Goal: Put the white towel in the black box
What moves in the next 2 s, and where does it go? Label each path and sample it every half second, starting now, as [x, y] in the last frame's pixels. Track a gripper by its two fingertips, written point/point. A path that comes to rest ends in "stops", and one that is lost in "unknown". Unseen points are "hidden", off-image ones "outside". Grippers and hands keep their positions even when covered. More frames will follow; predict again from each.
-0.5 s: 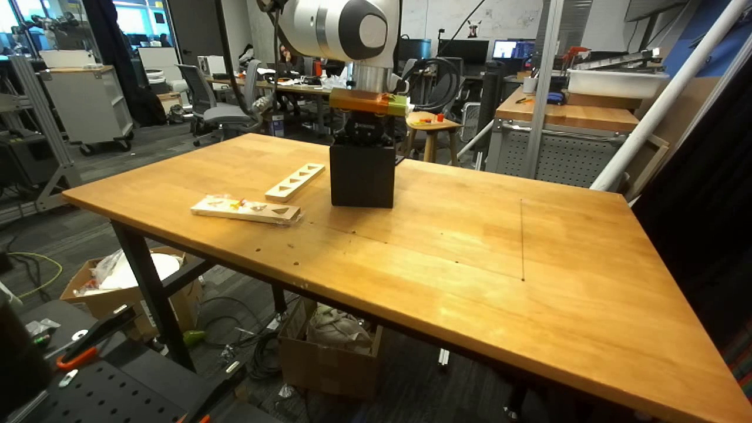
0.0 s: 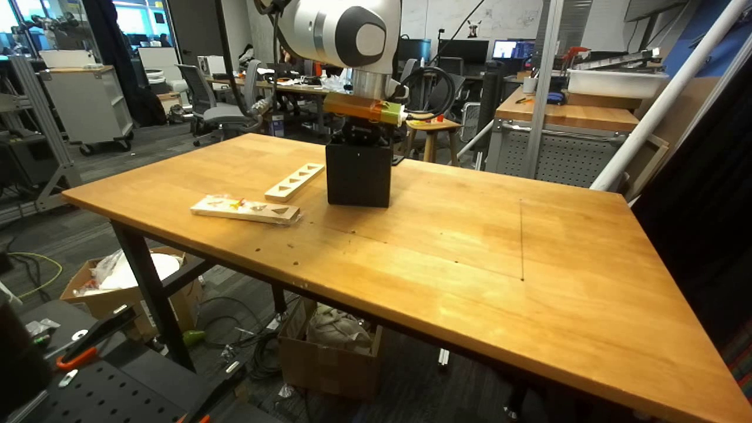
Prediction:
gripper: [357, 179]/[355, 179] [357, 166]/[355, 166] [380, 107]/[377, 107] [406, 78]/[387, 78] [406, 79]/[387, 79]

